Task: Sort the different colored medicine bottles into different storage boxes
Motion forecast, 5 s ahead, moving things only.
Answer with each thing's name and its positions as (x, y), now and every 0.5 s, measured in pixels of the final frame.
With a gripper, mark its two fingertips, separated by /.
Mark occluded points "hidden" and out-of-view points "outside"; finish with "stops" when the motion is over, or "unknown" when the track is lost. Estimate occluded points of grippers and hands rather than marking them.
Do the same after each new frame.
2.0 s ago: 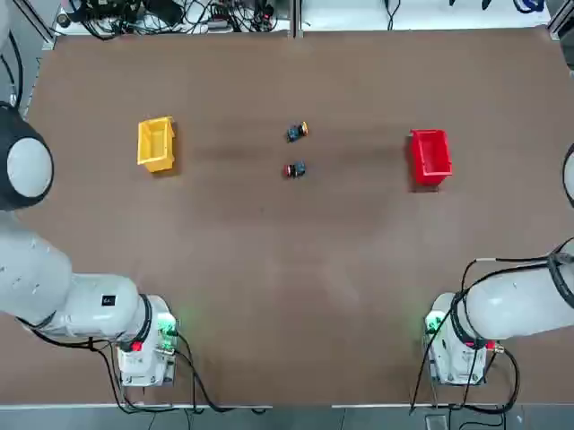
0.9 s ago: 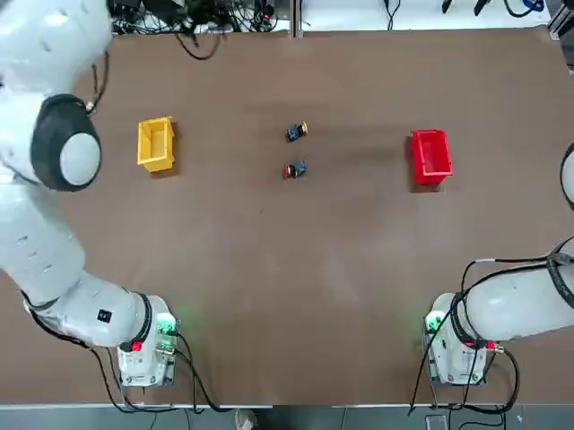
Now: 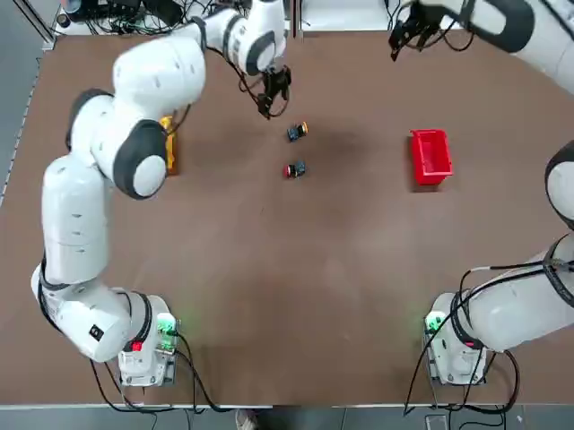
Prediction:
small dark bottle with yellow cap: (297, 132) (297, 132) (297, 131) (296, 130) (283, 117) (229, 97) (170, 124) (151, 133) (154, 148) stops
left gripper: (267, 118)/(286, 100) (284, 138)/(291, 123) (290, 140)/(293, 127) (293, 139)/(293, 127) (282, 125)/(281, 113) (224, 103)/(226, 92) (166, 127)/(169, 117) (147, 139)/(151, 129) (143, 142)/(158, 125) (115, 96)/(144, 77) (95, 60)/(132, 44)
right gripper: (394, 60)/(419, 49) (386, 70)/(410, 58) (381, 72)/(406, 63) (376, 71)/(403, 67) (365, 70)/(394, 76) (341, 82)/(365, 100) (313, 113)/(327, 133) (294, 159)/(302, 177) (293, 161)/(300, 179) stops

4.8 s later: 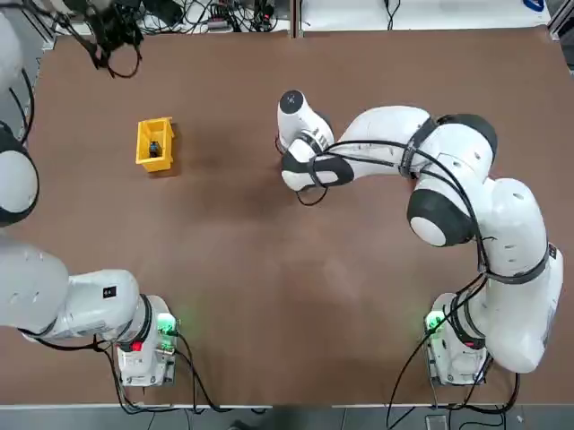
small dark bottle with red cap: hidden hidden hidden hidden (410, 136) (417, 137) (425, 139) (432, 141) (429, 145) (427, 150) (425, 153)
left gripper: (99, 68)/(135, 49) (89, 47)/(127, 37) (81, 29)/(120, 27) stops
right gripper: (295, 165)/(299, 176) (300, 162)/(303, 174) (312, 158)/(316, 169) (354, 147)/(362, 154) (396, 136)/(409, 138) (411, 135)/(425, 137) (419, 138)/(433, 138) (426, 141)/(440, 140) (426, 147)/(445, 143) (425, 152)/(449, 146) (426, 146)/(453, 138)

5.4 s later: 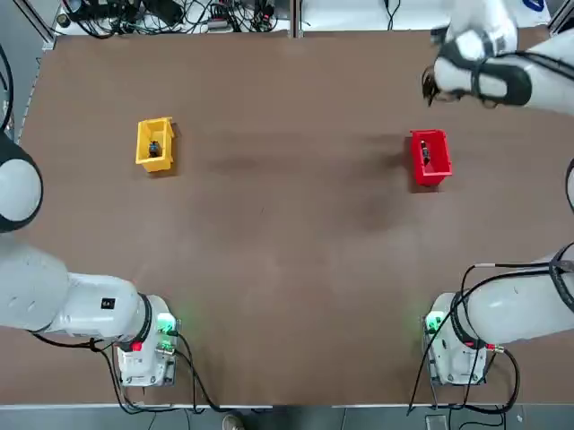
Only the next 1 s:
right gripper: (429, 105)/(455, 98) (446, 39)/(478, 33) (474, 5)/(513, 4)

